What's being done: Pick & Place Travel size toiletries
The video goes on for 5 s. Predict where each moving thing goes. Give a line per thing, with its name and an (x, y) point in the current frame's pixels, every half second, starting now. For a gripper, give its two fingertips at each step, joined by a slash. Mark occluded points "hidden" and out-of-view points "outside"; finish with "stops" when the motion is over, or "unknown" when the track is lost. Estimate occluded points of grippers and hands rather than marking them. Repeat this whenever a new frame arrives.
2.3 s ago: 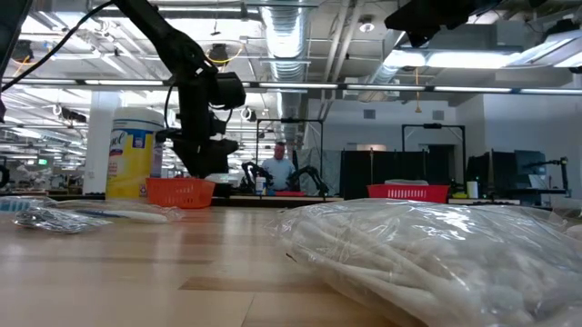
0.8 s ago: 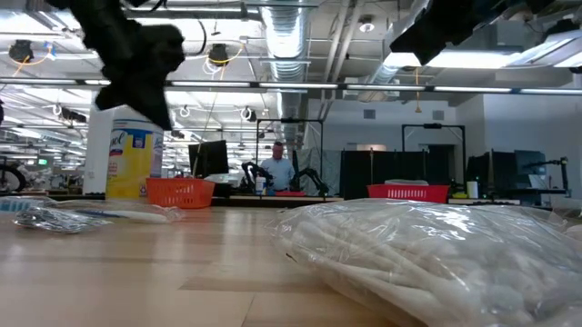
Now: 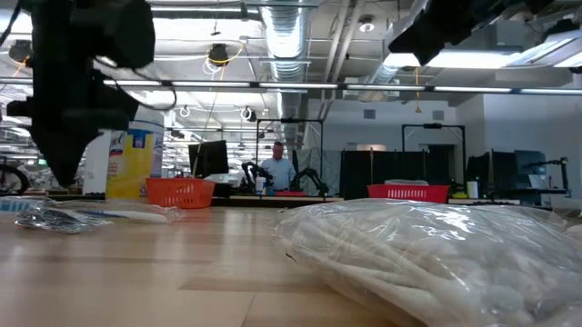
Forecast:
flat plastic-wrapped comb: (91, 210) (91, 210) (98, 210) (98, 210) (102, 210) (113, 211) (153, 214) (183, 215) (200, 215) (217, 215) (227, 215)
robot's left gripper: (67, 184)/(67, 184) (71, 217)/(71, 217) (90, 216)/(90, 216) (120, 182)/(120, 182) (82, 204)/(82, 204) (110, 211)/(110, 211) (184, 193)/(184, 193) (180, 197)/(180, 197) (226, 215)/(226, 215) (232, 196)/(232, 196) (208, 210)/(208, 210)
robot's right gripper: (390, 49)/(390, 50) (389, 48)/(389, 48) (388, 46)/(388, 46) (388, 46)/(388, 46) (388, 46)/(388, 46) (388, 46)/(388, 46) (385, 41)/(385, 41) (315, 101)/(315, 101) (291, 124)/(293, 129) (278, 150)/(283, 158) (273, 161)/(280, 168)

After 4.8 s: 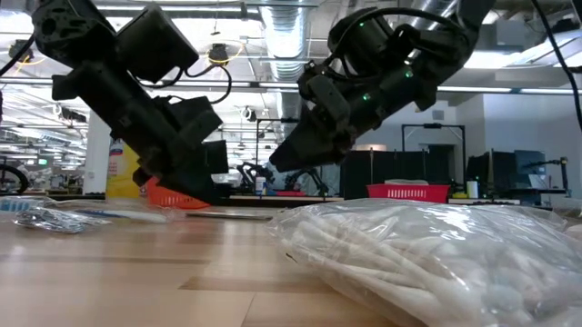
flat plastic-wrapped comb: (227, 215) (227, 215) (229, 214) (233, 212) (238, 212) (240, 212) (240, 209) (238, 207) (264, 160) (299, 66) hidden
robot's left gripper: (219, 202)/(219, 202) (204, 211)/(204, 211) (204, 211)/(204, 211) (204, 223)/(204, 223) (204, 225)/(204, 225) (208, 223)/(208, 223) (212, 220)/(212, 220) (212, 219)/(212, 219) (218, 130)/(218, 130) (206, 89)/(206, 89) outside
robot's right gripper: (272, 159)/(278, 166) (273, 161)/(280, 169) (271, 181)/(281, 189) (264, 185)/(274, 193) (265, 186)/(275, 196) (270, 192)/(281, 203) (236, 211)/(248, 222) (246, 224)/(250, 227) (272, 181)/(273, 181) (312, 64)/(312, 64) outside

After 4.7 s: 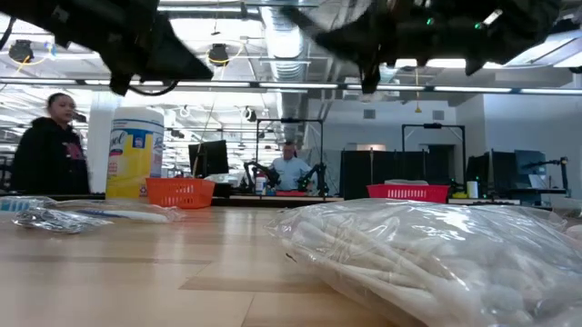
flat plastic-wrapped comb: (309, 25) hidden hidden hidden hidden hidden hidden hidden (275, 7) hidden hidden
robot's left gripper: (214, 73)/(214, 73) outside outside outside outside outside outside outside outside (97, 70)/(98, 69) outside
robot's right gripper: (317, 35)/(317, 36) outside outside outside outside outside outside outside outside outside outside

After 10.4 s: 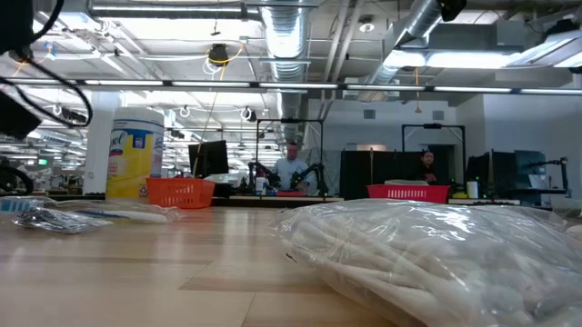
robot's left gripper: outside outside outside outside outside (149, 30)/(149, 23) outside outside outside outside outside
robot's right gripper: outside outside outside outside outside/(407, 9) outside/(404, 4) outside outside outside outside outside

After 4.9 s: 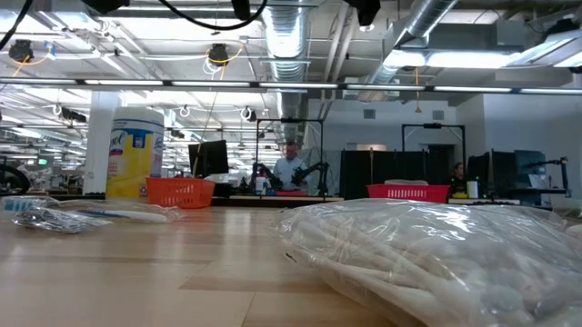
robot's right gripper: outside outside outside outside outside outside (371, 10)/(370, 16) (565, 22)/(563, 32) outside outside outside

